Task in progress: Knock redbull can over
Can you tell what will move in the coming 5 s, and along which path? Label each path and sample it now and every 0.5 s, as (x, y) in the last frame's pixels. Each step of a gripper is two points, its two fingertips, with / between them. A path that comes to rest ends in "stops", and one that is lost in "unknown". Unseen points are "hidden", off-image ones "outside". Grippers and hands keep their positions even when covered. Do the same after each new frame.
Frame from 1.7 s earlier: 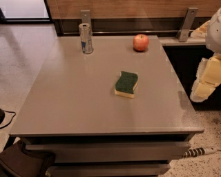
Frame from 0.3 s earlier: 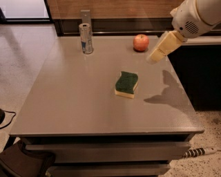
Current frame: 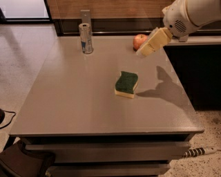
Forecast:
robot gripper: (138, 55)/(163, 10) (122, 52)/(145, 12) (114, 50)/(137, 14) (111, 47)/(135, 15) (108, 45)/(132, 16) (103, 40)/(128, 15) (97, 37)/(121, 14) (89, 35)/(112, 14) (81, 37)/(103, 18) (73, 37)/(92, 22) (71, 36)/(85, 25)

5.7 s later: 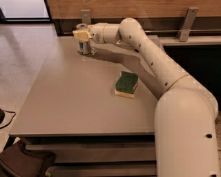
silver and blue Red Bull can: (84, 39) (85, 39) (88, 38) (94, 38) (99, 38) (100, 38) (99, 38) (95, 43) (93, 45) (91, 46) (88, 47)
robot gripper: (74, 34)/(79, 28) (74, 34)/(80, 28) (78, 32)/(83, 27) (82, 34)/(87, 28) (86, 35)/(90, 29) (87, 36)/(90, 30) (86, 38)/(89, 31) (83, 43)/(86, 36) (80, 46)/(83, 38) (77, 48)/(80, 40) (74, 50)/(77, 42)

